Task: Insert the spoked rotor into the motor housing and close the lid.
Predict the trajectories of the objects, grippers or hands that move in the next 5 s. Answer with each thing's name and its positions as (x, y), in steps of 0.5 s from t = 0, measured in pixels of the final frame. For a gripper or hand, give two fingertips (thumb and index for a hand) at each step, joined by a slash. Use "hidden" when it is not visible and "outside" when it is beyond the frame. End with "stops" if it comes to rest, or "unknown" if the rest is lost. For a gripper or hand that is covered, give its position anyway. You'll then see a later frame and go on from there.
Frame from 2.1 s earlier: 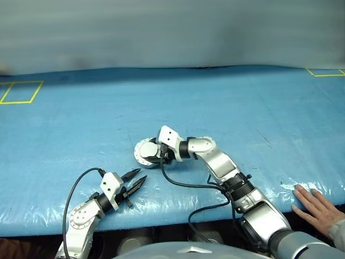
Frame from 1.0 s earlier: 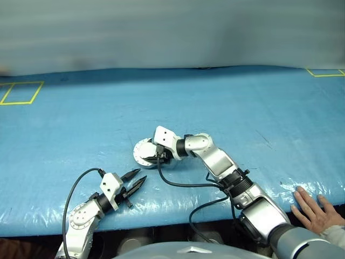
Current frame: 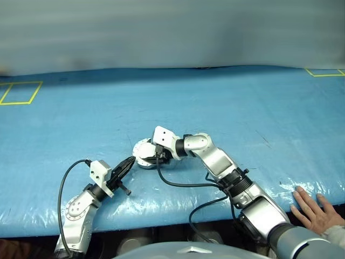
round silver lid: (147, 152) (148, 152) (150, 152) (151, 153) (150, 152) (150, 146) (153, 132) (144, 124) (140, 129) (139, 132) (139, 136)
round silver motor housing: (148, 155) (148, 155) (151, 155) (151, 156) (150, 156) (151, 149) (153, 135) (145, 126) (141, 131) (140, 134) (139, 138)
left gripper: (133, 156)/(136, 158) (137, 155)/(140, 156) (140, 155)/(142, 156) (138, 155)/(140, 157) (136, 155)/(138, 156) (129, 150)/(134, 150) (121, 142)/(131, 141) (127, 138)/(129, 134) (131, 141)/(133, 137) (132, 145)/(133, 141) (135, 148)/(136, 144)
right gripper: (147, 141)/(142, 159) (148, 141)/(142, 158) (154, 139)/(147, 159) (166, 144)/(157, 152) (161, 154)/(157, 154) (162, 148)/(159, 145) (166, 133)/(163, 128) (160, 127)/(157, 122) (155, 131)/(153, 127) (154, 132)/(151, 128) (154, 135)/(150, 131)
human hand: (291, 205)/(294, 192) (292, 207)/(294, 193) (295, 211)/(299, 197) (299, 214)/(302, 201) (298, 213)/(302, 199) (297, 212)/(300, 198) (295, 209)/(298, 195) (294, 208)/(297, 193) stops

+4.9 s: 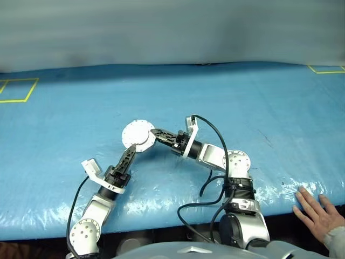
round silver lid: (139, 135) (139, 136) (138, 134) (137, 135) (134, 138) (133, 140) (117, 134) (117, 112) (113, 116) stops
round silver motor housing: (139, 137) (140, 138) (138, 136) (137, 137) (135, 140) (133, 142) (118, 137) (118, 115) (114, 119) stops
left gripper: (134, 147)/(135, 144) (135, 147)/(137, 143) (133, 145)/(134, 139) (133, 144)/(134, 138) (134, 143)/(135, 137) (135, 142)/(136, 137) (119, 136)/(118, 129) (118, 115)/(117, 107) (111, 119)/(109, 110) (115, 127)/(118, 126) (135, 134)/(148, 145)
right gripper: (154, 134)/(150, 130) (153, 136)/(150, 132) (153, 137)/(150, 133) (152, 139)/(149, 135) (150, 140)/(147, 136) (149, 141)/(146, 137) (156, 128)/(152, 124) (163, 128)/(161, 124) (165, 128)/(163, 125) (175, 128)/(169, 130) (193, 127)/(181, 138)

